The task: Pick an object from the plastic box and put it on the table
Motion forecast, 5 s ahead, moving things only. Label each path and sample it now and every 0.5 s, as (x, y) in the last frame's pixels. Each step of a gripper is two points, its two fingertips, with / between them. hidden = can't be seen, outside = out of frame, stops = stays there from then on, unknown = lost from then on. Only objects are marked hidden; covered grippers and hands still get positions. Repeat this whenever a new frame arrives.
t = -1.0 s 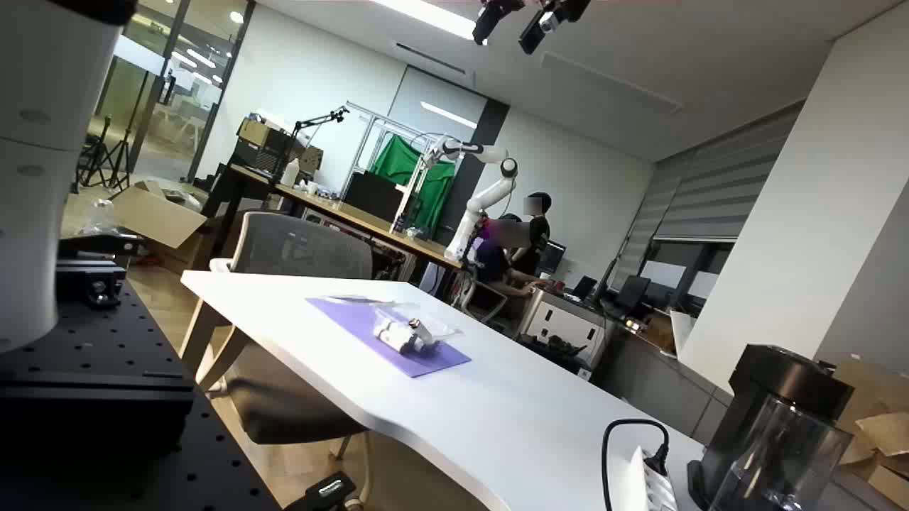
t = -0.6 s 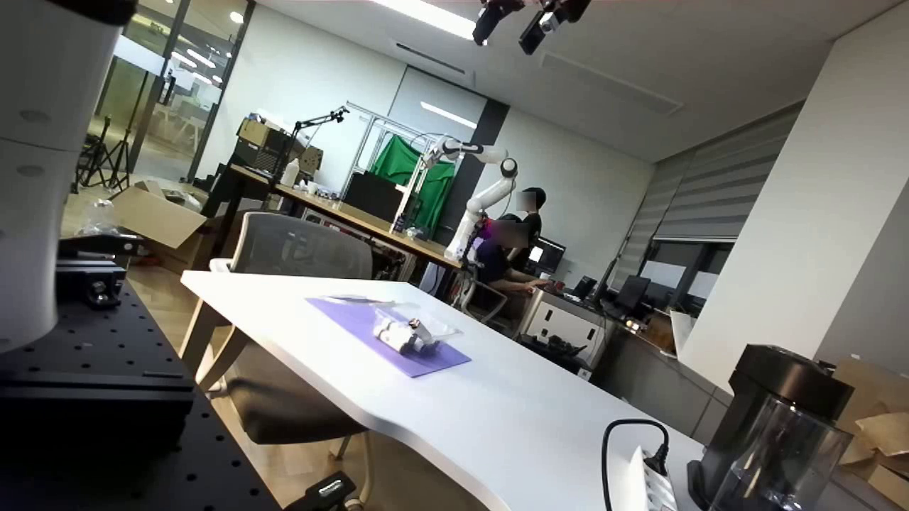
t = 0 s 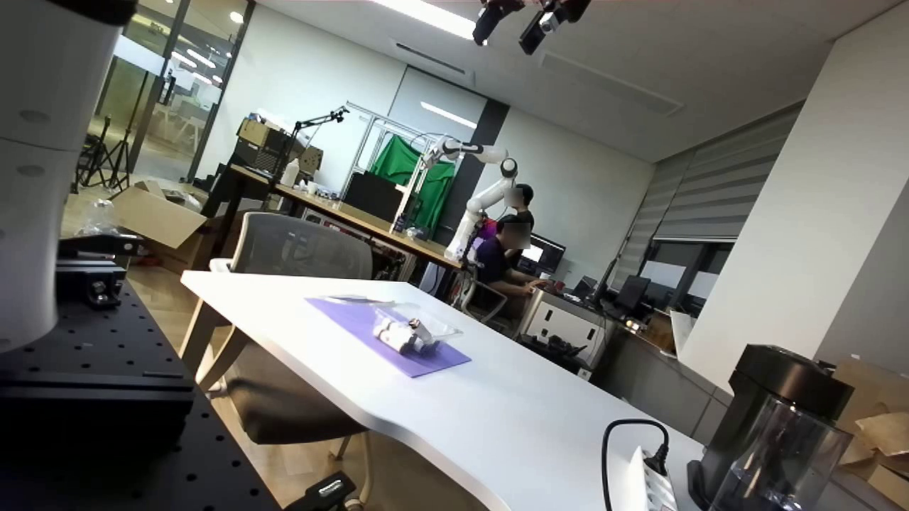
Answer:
gripper: (526, 51)/(479, 43) (526, 52)/(480, 43) (541, 122)/(494, 104) (515, 180)/(475, 160) (505, 191)/(465, 170) (504, 192)/(465, 172) (495, 231)/(462, 208) (463, 279)/(435, 254) (445, 316)/(418, 291) (445, 316)/(418, 291) (442, 329)/(422, 300)

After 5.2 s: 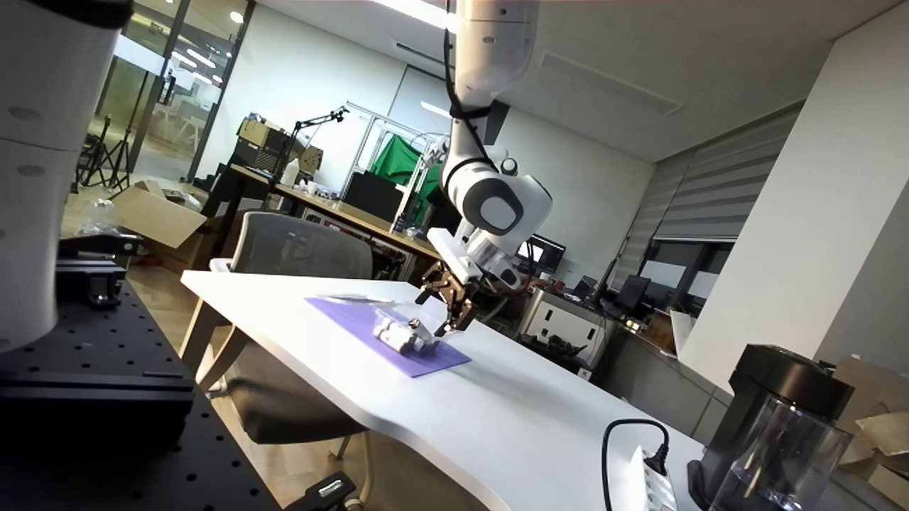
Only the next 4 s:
small white bottle with dark cap: (419, 329) (418, 329) (417, 329) (415, 327) (412, 319) (454, 328) (496, 336) (505, 372) (496, 386)
gripper: (439, 335)/(420, 305) (436, 334)/(419, 304) (423, 333)/(407, 305) (412, 329)/(404, 316) (415, 325)/(410, 316) (452, 304)/(445, 297) (501, 342)/(490, 336) (512, 382)/(501, 376) (513, 379)/(492, 368)

